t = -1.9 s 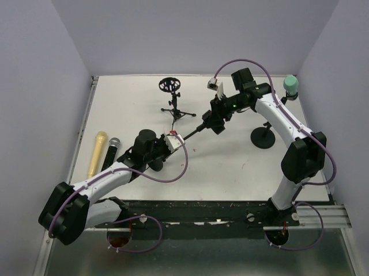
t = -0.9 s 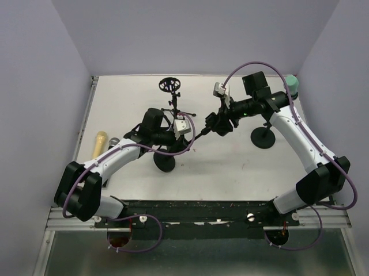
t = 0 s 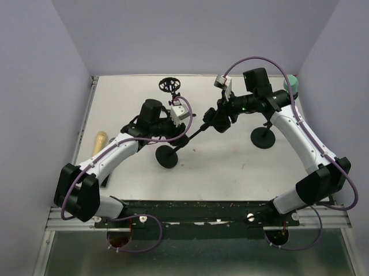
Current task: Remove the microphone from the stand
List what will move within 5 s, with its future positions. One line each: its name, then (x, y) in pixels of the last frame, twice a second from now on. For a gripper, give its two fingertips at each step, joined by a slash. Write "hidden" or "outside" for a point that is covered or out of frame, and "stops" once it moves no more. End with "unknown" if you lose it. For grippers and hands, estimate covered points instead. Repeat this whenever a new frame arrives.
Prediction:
black round-base stand with spring clip: (186, 139) (187, 137) (184, 137) (183, 140) (183, 137) (185, 136) (185, 128) (194, 124) (198, 130) (201, 132) (205, 122)
robot's left gripper: (185, 132)/(189, 139) (188, 142)/(188, 142) (180, 137)/(181, 137) (180, 120)/(190, 134) (179, 137)/(182, 151) (186, 136)/(187, 140) (180, 126)/(183, 129) (174, 128)/(183, 137) (192, 129)/(196, 145) (200, 134)/(200, 134) (198, 125)/(211, 135)
robot's right gripper: (211, 123)/(213, 117) (211, 122)/(213, 115) (203, 113)/(208, 110) (208, 124)/(209, 117) (210, 126)/(210, 117) (214, 126)/(216, 117) (208, 111)/(213, 109) (211, 109)/(215, 103) (217, 119)/(218, 111) (217, 113)/(221, 106) (216, 93)/(222, 90)

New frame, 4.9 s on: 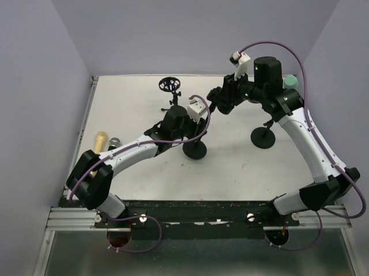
black round-base stand with spring clip: (204, 125) (207, 101) (213, 92) (214, 91) (214, 91) (212, 93) (211, 96) stops
robot's left gripper: (201, 127)/(207, 132) (192, 125)/(204, 140) (183, 130)/(196, 143) (181, 131)/(194, 144) (180, 132)/(192, 144) (180, 132)/(192, 145) (180, 132)/(192, 145) (184, 131)/(196, 143) (189, 132)/(201, 145) stops
robot's right gripper: (216, 96)/(222, 93) (218, 68)/(225, 64) (216, 70)/(223, 67) (215, 70)/(221, 67) (212, 69)/(218, 66) (213, 81)/(218, 78) (205, 83)/(218, 75) (245, 83)/(263, 67) (273, 92)/(295, 80) (285, 85)/(303, 78) (289, 84)/(303, 79)

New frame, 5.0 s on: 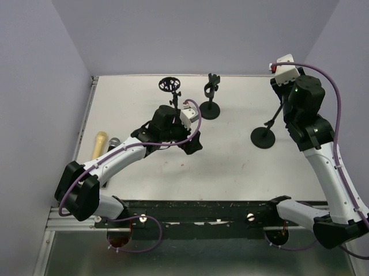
black round-base stand with ring holder: (272, 121) (255, 123) (223, 136) (206, 140) (201, 139) (202, 137) (203, 137) (203, 135) stops
mint green microphone: hidden (266, 87) (241, 95) (211, 98) (195, 103) (203, 99) (209, 101) (200, 97) (194, 95) (198, 95) (200, 98)
robot's left gripper: (191, 134)/(202, 147) (191, 134)/(202, 147) (186, 124)/(200, 134) (180, 110)/(190, 127) (180, 101)/(190, 121) (205, 86)/(208, 106) (211, 100)/(212, 110) (201, 90)/(205, 98) (198, 86)/(204, 93) (198, 86)/(208, 98) (210, 94)/(215, 105)
robot's right gripper: (289, 84)/(303, 79) (281, 82)/(293, 77) (245, 95)/(253, 86) (217, 92)/(219, 82) (204, 101)/(205, 89) (208, 101)/(211, 88) (210, 104)/(217, 86) (211, 118)/(219, 106) (203, 122)/(209, 111) (201, 116)/(201, 115) (202, 118)/(202, 118)

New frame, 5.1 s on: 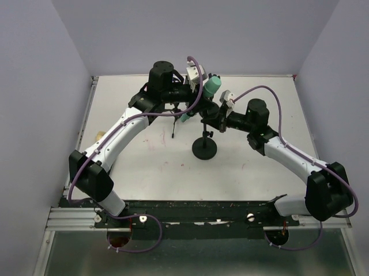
mint green microphone: (201, 99) hidden hidden hidden hidden (85, 154) (90, 156) (93, 157) stops
black microphone with silver head: (108, 162) (108, 162) (108, 162) (108, 162) (108, 162) (108, 162) (110, 163) (113, 163) (115, 163) stops
robot's left gripper: (211, 96)/(214, 104) (203, 88)/(206, 94) (164, 56)/(172, 66) (118, 110)/(126, 115) (82, 133)/(90, 134) (84, 141)/(91, 141) (89, 147)/(96, 148) (91, 152)/(99, 152) (90, 152)/(100, 152) (87, 144)/(97, 144) (135, 94)/(145, 108)
robot's right gripper: (202, 118)/(202, 118) (202, 119)/(202, 119) (202, 123)/(204, 118) (204, 130)/(210, 118) (209, 128)/(218, 117) (208, 128)/(217, 117) (208, 128)/(217, 118) (207, 128)/(216, 118) (208, 129)/(216, 119) (210, 132)/(219, 122) (230, 131)/(238, 127)

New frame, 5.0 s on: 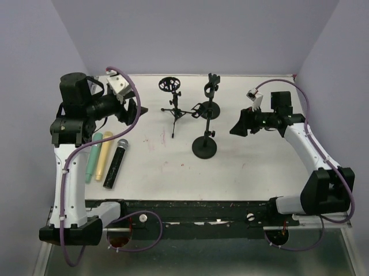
robot's left gripper: (136, 94)/(147, 108) (188, 99)/(191, 115) (196, 102)/(198, 117) (196, 105)/(198, 116) (197, 108)/(198, 115) (199, 111)/(200, 117) stops
robot's right gripper: (230, 132)/(238, 127) (228, 139)/(232, 128) (218, 142)/(219, 129) (213, 138)/(213, 133) (210, 134)/(211, 133) (212, 142)/(213, 135) (221, 133)/(225, 120) (217, 132)/(220, 128) (215, 137)/(216, 137) (213, 136)/(214, 137) (211, 138)/(212, 135)

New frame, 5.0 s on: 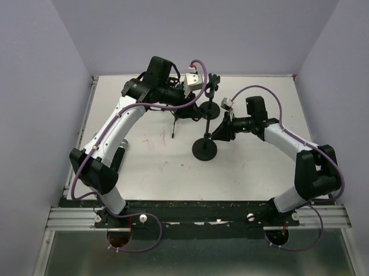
robot's right gripper: (211, 137)/(212, 135) (207, 134)/(208, 130) (209, 137)/(209, 135) (209, 137)/(210, 136) (210, 138)/(210, 137) (210, 138)/(210, 137) (210, 138)/(210, 136) (218, 140)/(220, 128) (215, 131)/(219, 127) (212, 137)/(214, 137) (211, 136)/(211, 137)

